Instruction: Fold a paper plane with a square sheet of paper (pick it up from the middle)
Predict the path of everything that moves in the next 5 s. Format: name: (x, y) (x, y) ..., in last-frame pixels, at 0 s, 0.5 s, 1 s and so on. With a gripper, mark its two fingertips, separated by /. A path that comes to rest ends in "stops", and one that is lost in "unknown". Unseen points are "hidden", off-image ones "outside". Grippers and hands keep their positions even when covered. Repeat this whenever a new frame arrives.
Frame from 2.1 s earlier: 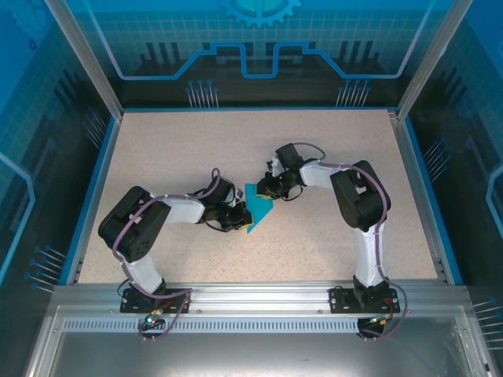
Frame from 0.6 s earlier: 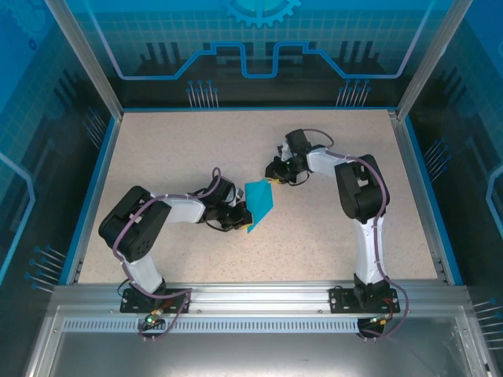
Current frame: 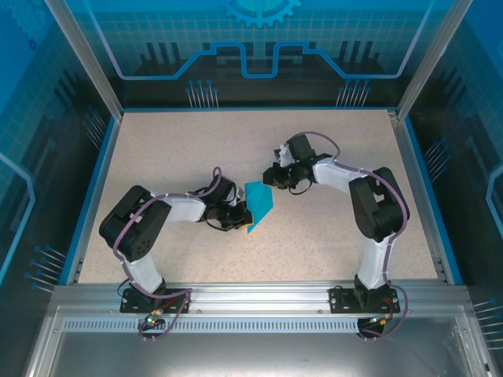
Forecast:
robot's left gripper: (251, 224)/(251, 224) (251, 224)/(251, 224) (251, 224)/(251, 224) (251, 224)/(251, 224) (251, 225)/(251, 224) (245, 229)/(245, 229) (243, 224)/(245, 223) (242, 220)/(244, 220) (246, 220)/(247, 220) (245, 220)/(247, 220) (246, 211)/(249, 210)
robot's right gripper: (262, 183)/(265, 184) (255, 198)/(258, 199) (259, 185)/(262, 186) (259, 184)/(262, 186) (266, 177)/(270, 178) (278, 182)/(282, 183) (255, 203)/(258, 204) (251, 206)/(253, 207) (251, 206)/(254, 207) (266, 208)/(272, 210) (267, 213)/(275, 216)

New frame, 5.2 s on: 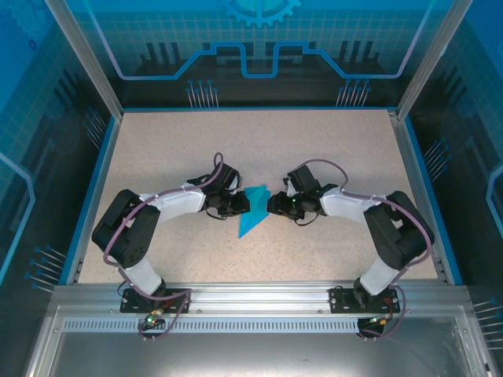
robot's right gripper: (269, 210)/(278, 213) (278, 191)/(302, 195) (271, 207)/(288, 213) (260, 210)/(273, 215) (257, 205)/(270, 211) (259, 207)/(272, 212) (257, 207)/(269, 213) (259, 206)/(272, 212) (258, 206)/(271, 212) (257, 206)/(270, 212) (252, 203)/(264, 209)

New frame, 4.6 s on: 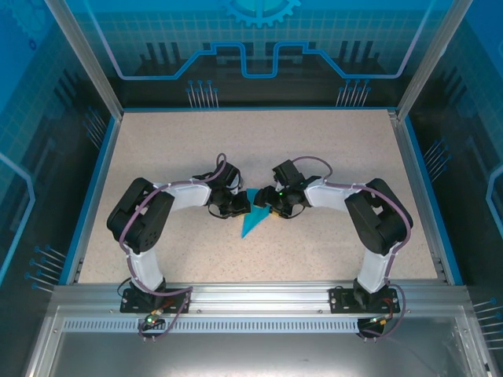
blue folded paper: (256, 208) (256, 207) (257, 207) (257, 207) (256, 207) (262, 199) (276, 196) (275, 206) (266, 208) stops
robot's left gripper: (248, 213)/(249, 213) (248, 213)/(249, 213) (249, 213)/(250, 213) (249, 213)/(250, 212) (249, 213)/(250, 213) (245, 208)/(248, 207) (220, 200)/(224, 198) (199, 206)/(204, 203) (207, 208)/(215, 204) (229, 211)/(236, 207) (240, 211)/(246, 209)
robot's right gripper: (256, 205)/(269, 211) (254, 205)/(265, 211) (253, 201)/(264, 207) (255, 200)/(264, 204) (256, 204)/(260, 207) (259, 203)/(259, 203) (285, 183)/(286, 183) (265, 205)/(272, 201) (257, 196)/(274, 195) (266, 198)/(274, 200) (274, 202)/(277, 204)

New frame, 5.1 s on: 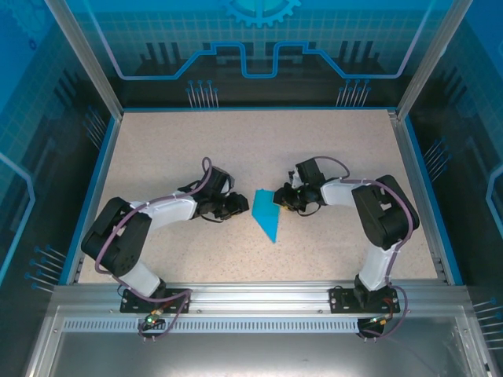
robot's left gripper: (241, 211)/(247, 208) (241, 211)/(247, 208) (242, 211)/(248, 208) (244, 213)/(251, 209) (250, 217)/(257, 213) (255, 217)/(261, 213) (260, 211)/(264, 208) (264, 210)/(267, 208) (265, 206)/(265, 206) stops
robot's right gripper: (274, 202)/(277, 204) (277, 195)/(279, 196) (272, 212)/(273, 213) (275, 222)/(276, 222) (276, 221)/(277, 222) (276, 221)/(277, 221) (276, 221)/(277, 222) (275, 220)/(277, 222) (277, 215)/(284, 216) (272, 226)/(281, 222) (264, 230)/(274, 222)

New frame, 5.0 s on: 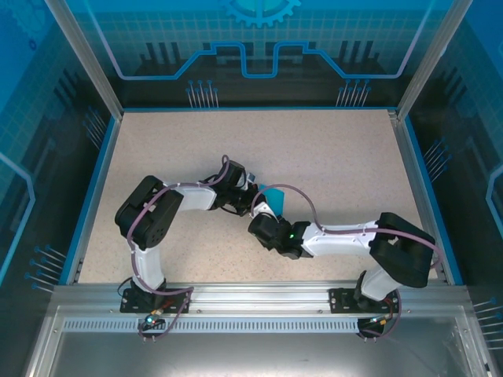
robot's left gripper: (267, 207)/(267, 206) (267, 207)/(267, 207) (264, 208)/(267, 205) (249, 196)/(258, 189) (255, 202)/(266, 193) (263, 203)/(265, 201) (263, 203)/(263, 203) (263, 204)/(263, 203) (260, 204)/(264, 201) (239, 196)/(252, 187) (250, 199)/(258, 193)
robot's right gripper: (264, 230)/(274, 222) (269, 227)/(274, 223) (271, 225)/(271, 225) (275, 225)/(275, 225) (273, 225)/(273, 225) (273, 228)/(275, 227) (268, 230)/(275, 225) (274, 229)/(276, 227) (273, 227)/(273, 227) (273, 227)/(273, 227) (275, 224)/(275, 224)

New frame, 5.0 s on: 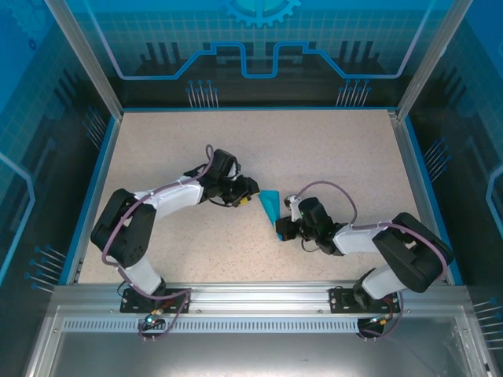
robot's left gripper: (250, 199)/(258, 193) (264, 204)/(270, 200) (269, 209)/(275, 204) (274, 208)/(280, 204) (274, 209)/(282, 203) (272, 201)/(280, 196) (275, 209)/(284, 204) (276, 210)/(284, 205) stops
robot's right gripper: (275, 224)/(275, 224) (276, 223)/(276, 223) (277, 223)/(277, 223) (277, 223)/(277, 223) (277, 223)/(277, 223) (279, 222)/(279, 222) (279, 222)/(279, 222) (280, 222)/(280, 222) (283, 225)/(283, 225) (285, 228)/(286, 228) (286, 233)/(288, 234)

